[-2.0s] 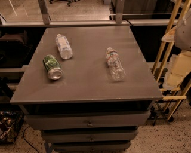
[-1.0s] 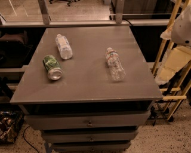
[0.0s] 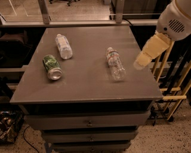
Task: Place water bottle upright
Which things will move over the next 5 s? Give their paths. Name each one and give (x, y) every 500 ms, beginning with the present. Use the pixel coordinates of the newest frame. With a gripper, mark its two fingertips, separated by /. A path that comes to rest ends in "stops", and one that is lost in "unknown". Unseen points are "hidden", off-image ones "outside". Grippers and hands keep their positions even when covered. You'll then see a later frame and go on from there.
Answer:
clear water bottle with red-trimmed label: (115, 64) (115, 64) (115, 64) (115, 64) (115, 64) (115, 64) (115, 64) (116, 65) (117, 66) (119, 64) (119, 55)
robot gripper: (136, 68)/(156, 33) (126, 65)/(148, 33) (114, 60)/(137, 34) (106, 57)/(132, 39) (102, 59)/(130, 43) (102, 62)/(128, 45) (101, 66)/(127, 48) (103, 70)/(124, 56) (105, 70)/(120, 58) (109, 67)/(119, 58) (108, 58)/(116, 49)

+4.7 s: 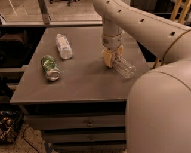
clear water bottle with red-trimmed label: (120, 64) (118, 51) (116, 37) (114, 29) (109, 29) (101, 27) (91, 26) (85, 26) (85, 30) (86, 34) (87, 38)
robot gripper: (110, 67)/(119, 59) (107, 53)/(115, 44) (104, 40)/(112, 30) (102, 31)/(109, 22) (98, 32)/(104, 22) (90, 30)/(95, 18) (82, 30)/(86, 14) (77, 31)/(80, 12) (77, 35)/(81, 16) (78, 39)/(83, 21) (80, 42)/(84, 24)

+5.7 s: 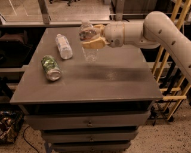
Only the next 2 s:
clear water bottle with red-trimmed label: (89, 42) (90, 45) (90, 48) stops
robot gripper: (83, 45)/(87, 29) (83, 49)/(87, 33) (84, 52)/(87, 36) (83, 51)/(86, 36) (81, 51)/(86, 35)

